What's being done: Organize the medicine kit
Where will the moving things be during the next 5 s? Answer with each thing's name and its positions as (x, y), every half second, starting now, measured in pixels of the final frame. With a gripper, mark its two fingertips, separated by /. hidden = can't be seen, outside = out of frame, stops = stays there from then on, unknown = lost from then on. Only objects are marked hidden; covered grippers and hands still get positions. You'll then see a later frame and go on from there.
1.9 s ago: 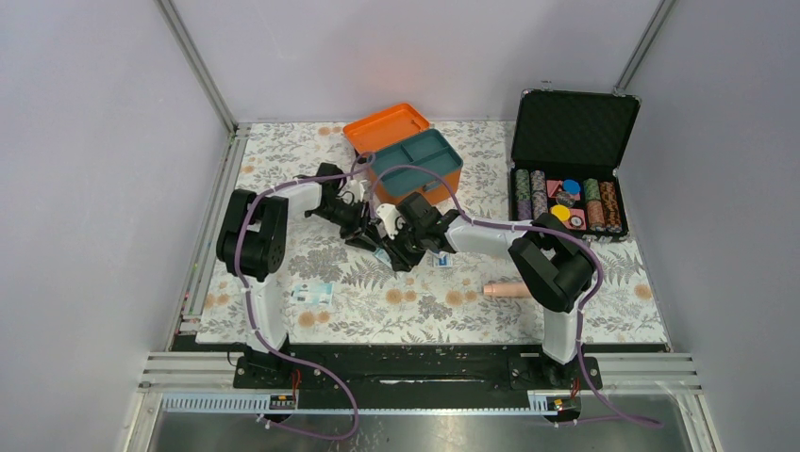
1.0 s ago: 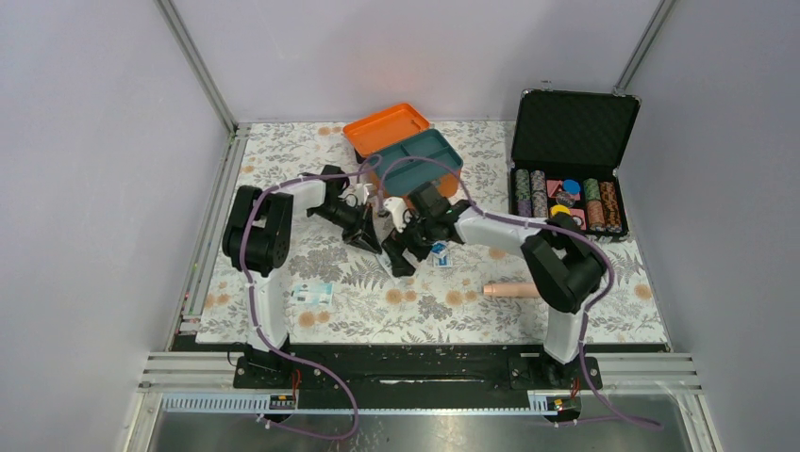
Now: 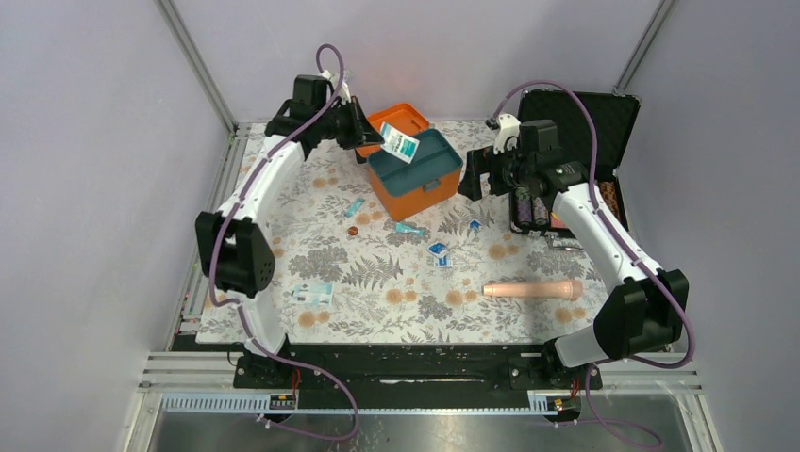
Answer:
white and teal packet: (399, 142) (394, 150) (393, 155) (389, 158) (381, 158) (387, 157) (391, 158) stops
robot's left gripper: (383, 140)/(383, 139) (377, 151)/(378, 150) (376, 157)/(376, 157) (374, 160)/(374, 159) (367, 160)/(368, 160) (373, 161)/(373, 160) (380, 158)/(381, 157) (373, 164)/(386, 150) (373, 154)/(385, 143) (386, 165)/(400, 158) (392, 135)/(412, 128)
robot's right gripper: (459, 189)/(487, 180) (461, 197)/(488, 186) (462, 202)/(489, 190) (464, 208)/(490, 196) (464, 209)/(490, 197) (464, 210)/(491, 199) (464, 216)/(491, 205) stops

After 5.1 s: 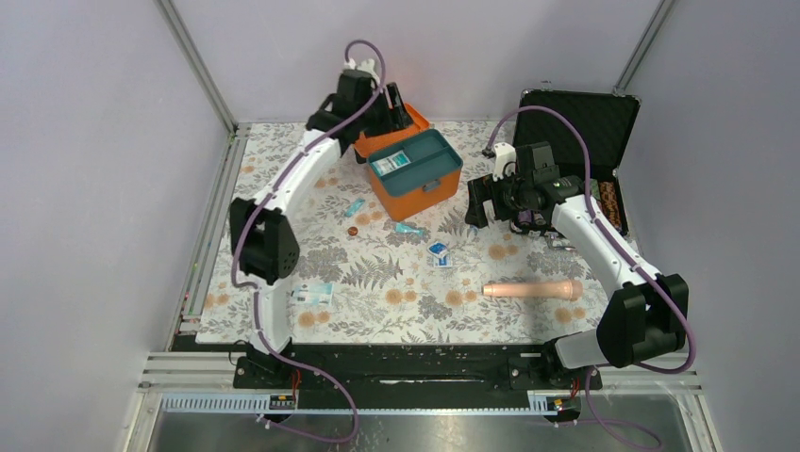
white and teal packet: (311, 293) (311, 293) (311, 293) (311, 293) (316, 290) (316, 290) hidden (319, 282) (318, 280) (320, 272) (337, 243)
robot's left gripper: (389, 125)/(409, 119) (314, 219)/(320, 235) (317, 282)/(316, 296) (315, 288)/(315, 291) (321, 277)/(321, 280) (304, 277)/(308, 292) (298, 284)/(298, 291) (308, 280)/(308, 281) (322, 268)/(325, 287) (322, 280)/(323, 284) (348, 236)/(349, 237)
robot's right gripper: (467, 220)/(494, 209) (469, 220)/(497, 209) (468, 220)/(496, 209) (468, 221)/(496, 210) (468, 221)/(496, 210) (468, 221)/(496, 210) (467, 221)/(495, 210) (467, 222)/(494, 211) (467, 221)/(494, 210) (467, 223)/(494, 213) (458, 217)/(480, 197)

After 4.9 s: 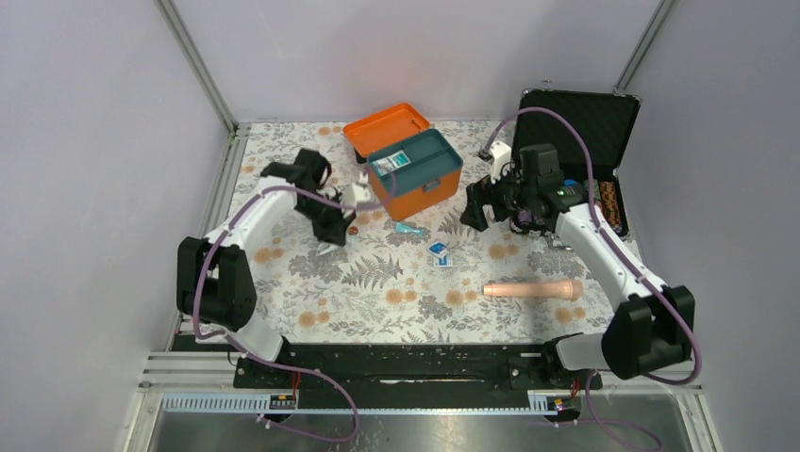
white and teal packet: (330, 247) (367, 225) (380, 225) (379, 228) (402, 203) (398, 192) (398, 188) (387, 161) (379, 164) (391, 162) (391, 158)
robot's left gripper: (344, 243)/(345, 245) (383, 214)/(384, 215) (390, 220)/(390, 221) (387, 217)/(393, 223) (373, 178)/(388, 189) (383, 191)/(391, 195) (385, 192)/(385, 192) (376, 167)/(376, 167) (369, 171)/(370, 171) (387, 170)/(388, 170) (384, 166)/(384, 166)
robot's right gripper: (460, 219)/(483, 202) (420, 205)/(422, 173) (405, 218)/(402, 204) (396, 215)/(396, 215) (419, 201)/(419, 201) (414, 192)/(414, 192) (414, 189)/(414, 189) (425, 186)/(436, 183) (431, 192)/(445, 188) (434, 200)/(449, 194) (435, 202)/(451, 196)

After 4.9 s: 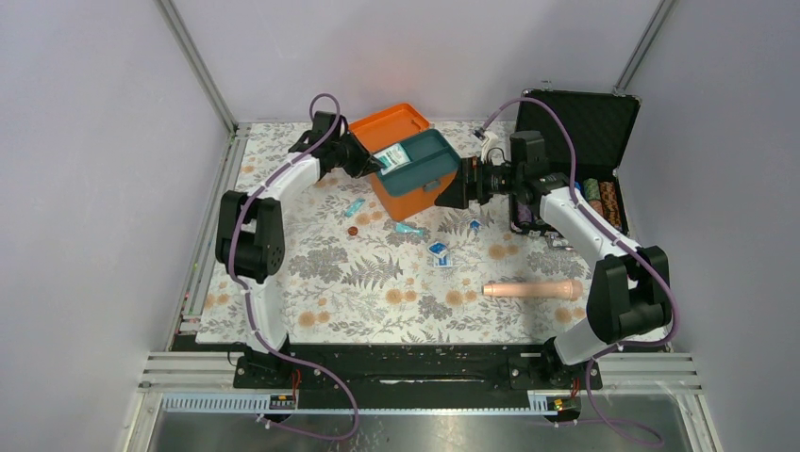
robot's left gripper: (384, 166)/(384, 166) (382, 164)/(385, 161) (371, 154)/(377, 149) (369, 147)/(372, 144) (382, 158)/(388, 155) (382, 157)/(401, 152) (332, 128)/(348, 133) (339, 196)/(350, 199) (347, 201)/(355, 203) (353, 206)/(356, 207) (353, 210)/(354, 210)
robot's right gripper: (435, 202)/(451, 196) (436, 203)/(451, 197) (435, 203)/(451, 198) (435, 203)/(451, 198) (436, 203)/(452, 197) (436, 204)/(453, 198) (441, 212)/(459, 204) stops

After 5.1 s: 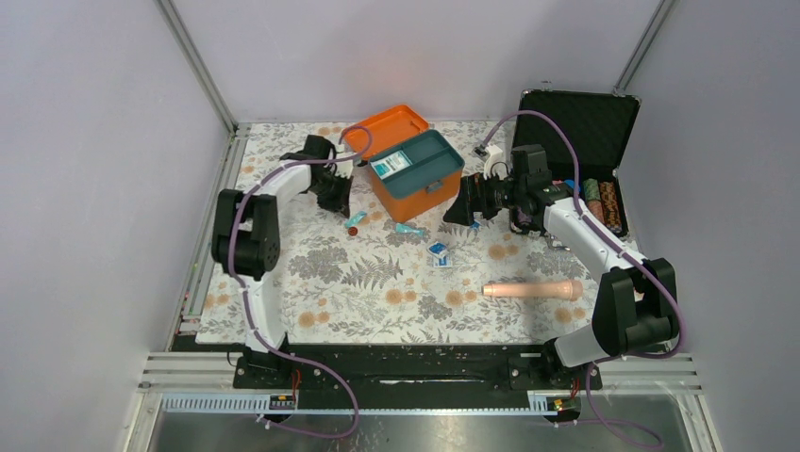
narrow teal sachet: (355, 218) (356, 219) (357, 219) (359, 220) (359, 220) (359, 220) (360, 220) (360, 220) (361, 222) (365, 226) (370, 231)
robot's left gripper: (349, 215)/(349, 216) (346, 204)/(357, 209) (354, 215)/(361, 222) (359, 217)/(359, 217) (353, 217)/(359, 223) (349, 218)/(355, 224) (337, 226)/(348, 236) (340, 219)/(351, 227) (349, 223)/(352, 225) (347, 220)/(350, 222) (354, 214)/(363, 215)

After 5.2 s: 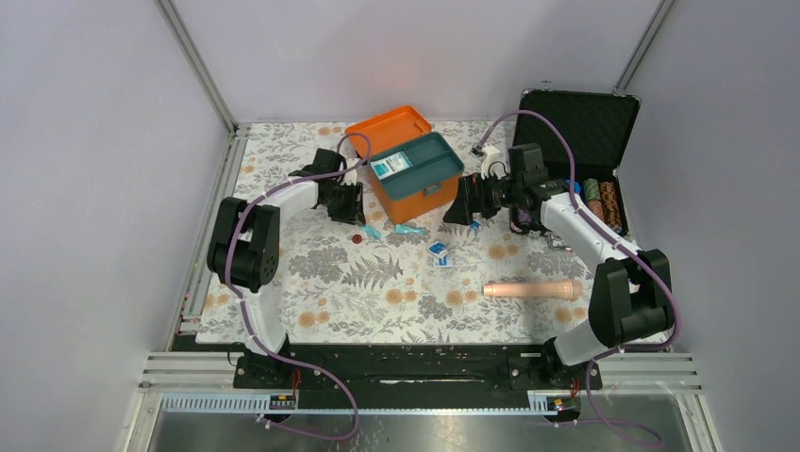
narrow teal sachet: (371, 232) (371, 232) (371, 229) (383, 200) (407, 169) (426, 146) stops
robot's left gripper: (356, 222)/(364, 222) (361, 224)/(364, 224) (362, 220)/(363, 220) (376, 189)/(377, 189) (400, 116)/(400, 116) (414, 141)/(419, 138) (390, 137)/(407, 135) (334, 158)/(351, 156) (323, 167)/(343, 169) (324, 172)/(343, 173) (325, 175)/(344, 175)
robot's right gripper: (444, 219)/(463, 210) (445, 219)/(464, 210) (445, 219)/(465, 209) (447, 222)/(467, 212) (456, 225)/(476, 213) (461, 230)/(481, 216) (461, 236)/(479, 218) (434, 239)/(432, 224) (423, 237)/(420, 224) (417, 236)/(415, 228) (421, 240)/(421, 240)

